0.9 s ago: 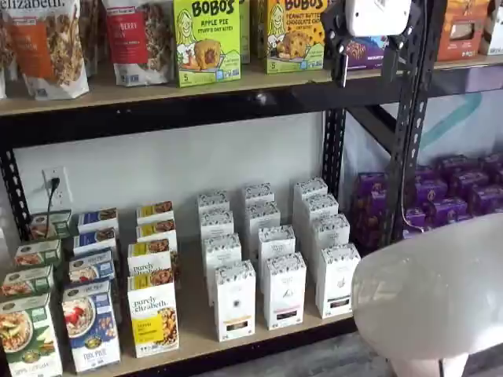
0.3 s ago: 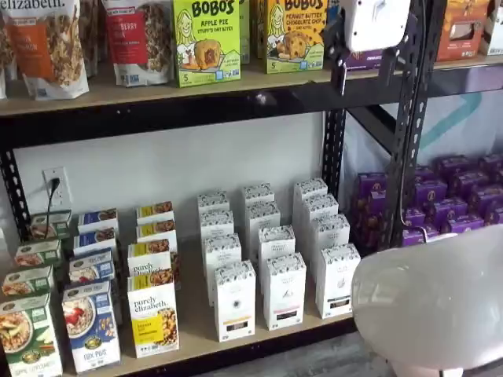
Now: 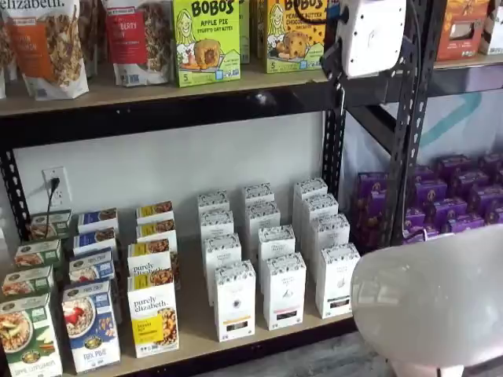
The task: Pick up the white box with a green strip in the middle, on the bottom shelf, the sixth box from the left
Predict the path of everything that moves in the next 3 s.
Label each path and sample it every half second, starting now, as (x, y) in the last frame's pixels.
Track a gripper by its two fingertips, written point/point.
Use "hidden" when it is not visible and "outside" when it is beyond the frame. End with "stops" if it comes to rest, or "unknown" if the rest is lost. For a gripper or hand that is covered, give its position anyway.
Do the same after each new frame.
robot gripper: (340, 113)/(383, 105) (332, 157)/(375, 150) (325, 194)/(362, 187) (325, 228)/(357, 221) (326, 251)/(357, 244) (319, 261)/(351, 254) (316, 265)/(349, 258)

